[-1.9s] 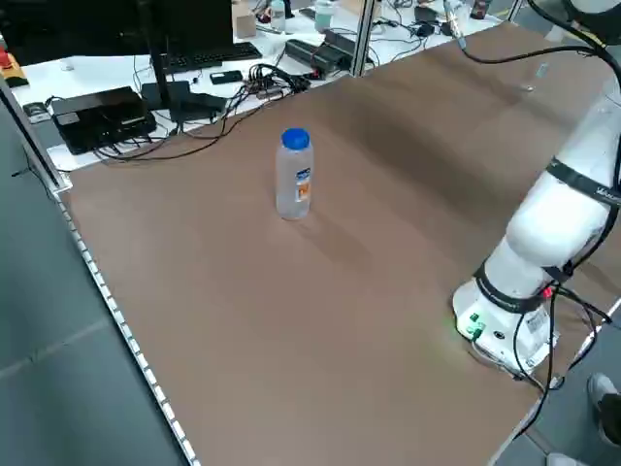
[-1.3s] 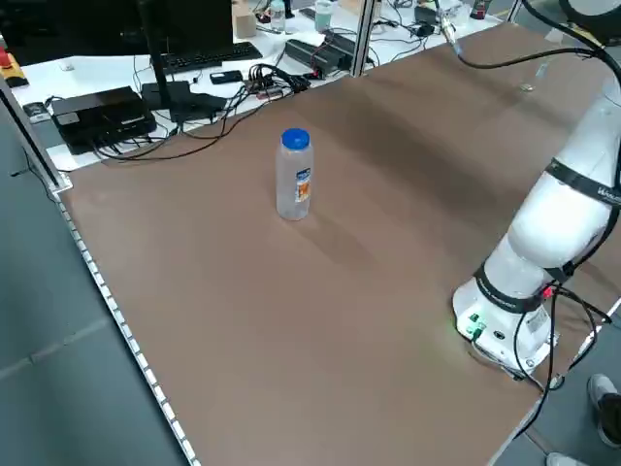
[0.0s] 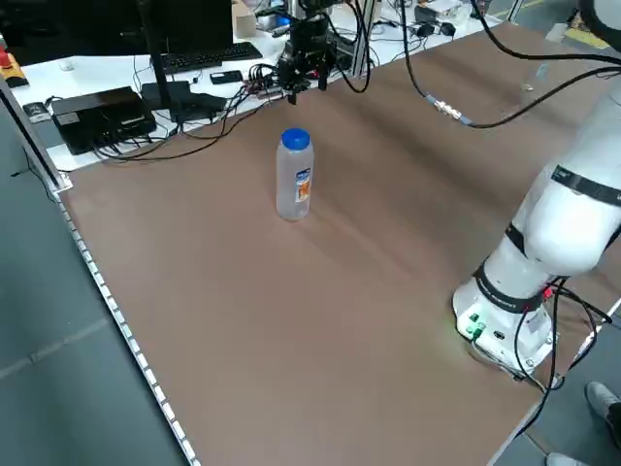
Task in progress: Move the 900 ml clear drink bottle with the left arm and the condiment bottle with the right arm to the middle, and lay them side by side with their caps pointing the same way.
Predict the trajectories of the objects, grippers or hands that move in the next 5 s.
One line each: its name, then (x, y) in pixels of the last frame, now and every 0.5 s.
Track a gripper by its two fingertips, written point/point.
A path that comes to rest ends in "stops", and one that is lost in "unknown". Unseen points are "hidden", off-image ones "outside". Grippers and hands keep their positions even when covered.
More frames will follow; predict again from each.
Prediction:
clear drink bottle with blue cap: (294, 175) (294, 175) (294, 175) (294, 175) (296, 170) (303, 159) (334, 142) (372, 124) (409, 105) (404, 107) (402, 106)
clear condiment bottle with white cap: (541, 59) (541, 59) (541, 59) (541, 59) (541, 59) (541, 58) (523, 58) (501, 60) (478, 61) (473, 73) (468, 81)
left gripper: (292, 103)/(322, 88) (286, 121)/(316, 106) (280, 138)/(311, 124) (280, 144)/(310, 130) (285, 140)/(312, 127) (294, 126)/(316, 114) (327, 108)/(345, 102) (366, 89)/(382, 89) (406, 70)/(418, 77) (401, 72)/(415, 79) (399, 70)/(414, 78)
right gripper: (569, 22)/(583, 23) (564, 23)/(579, 23) (559, 24)/(574, 23) (556, 30)/(570, 27) (554, 33)/(566, 28) (554, 32)/(566, 26) (535, 31)/(547, 28) (510, 30)/(523, 31) (486, 29)/(499, 34) (479, 42)/(491, 47) (473, 52)/(484, 56)

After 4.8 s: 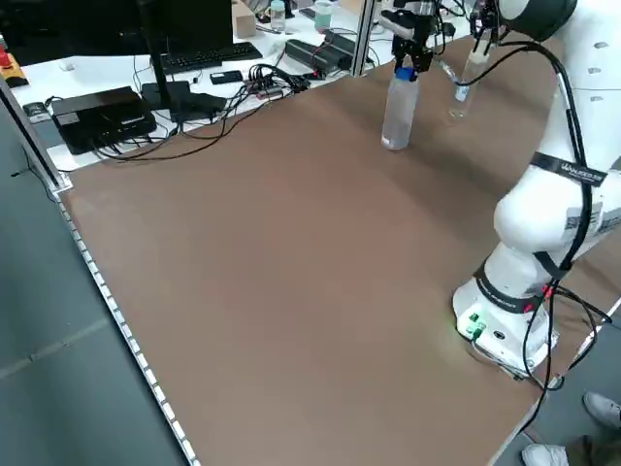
clear condiment bottle with white cap: (470, 80) (465, 83) (461, 86) stops
left gripper: (398, 73)/(413, 81) (400, 66)/(416, 74) (402, 60)/(418, 68) (401, 52)/(418, 64) (402, 46)/(418, 62) (411, 51)/(415, 64) (407, 61)/(416, 64) (401, 71)/(422, 63) (405, 72)/(427, 64) (407, 74)/(430, 67) (408, 77)/(431, 70)
right gripper: (475, 50)/(486, 54) (470, 54)/(482, 58) (466, 56)/(478, 61) (464, 56)/(478, 61) (462, 55)/(479, 60) (460, 48)/(484, 54) (463, 44)/(487, 47) (469, 41)/(486, 43) (473, 36)/(483, 46) (471, 38)/(482, 50) (465, 45)/(484, 56)

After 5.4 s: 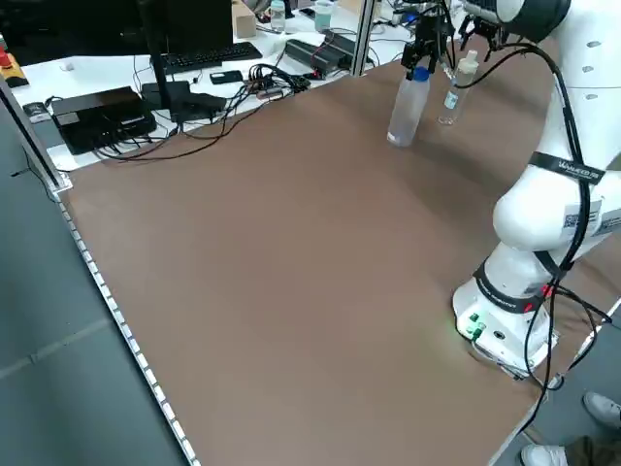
left gripper: (408, 80)/(432, 73) (409, 80)/(431, 73) (410, 79)/(429, 72) (410, 79)/(428, 71) (413, 68)/(416, 73) (410, 63)/(413, 73) (405, 62)/(416, 72) (401, 62)/(417, 72) (398, 63)/(415, 72) (396, 63)/(414, 73) (391, 52)/(413, 65)
right gripper: (461, 50)/(485, 61) (460, 59)/(482, 68) (462, 60)/(479, 66) (465, 60)/(475, 65) (473, 51)/(480, 58) (474, 48)/(477, 56) (470, 49)/(470, 58) (467, 50)/(464, 59) (463, 52)/(460, 61) stops

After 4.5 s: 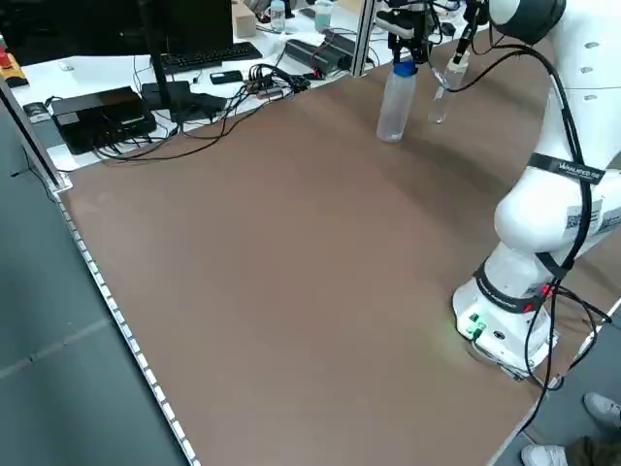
left gripper: (396, 63)/(414, 73) (391, 52)/(413, 65) (387, 41)/(411, 52) (386, 31)/(410, 31) (384, 21)/(408, 11) outside outside outside outside outside outside
right gripper: (460, 53)/(456, 63) (461, 53)/(457, 63) (461, 51)/(457, 61) (461, 45)/(456, 56) (461, 40)/(456, 50) outside outside outside outside outside outside

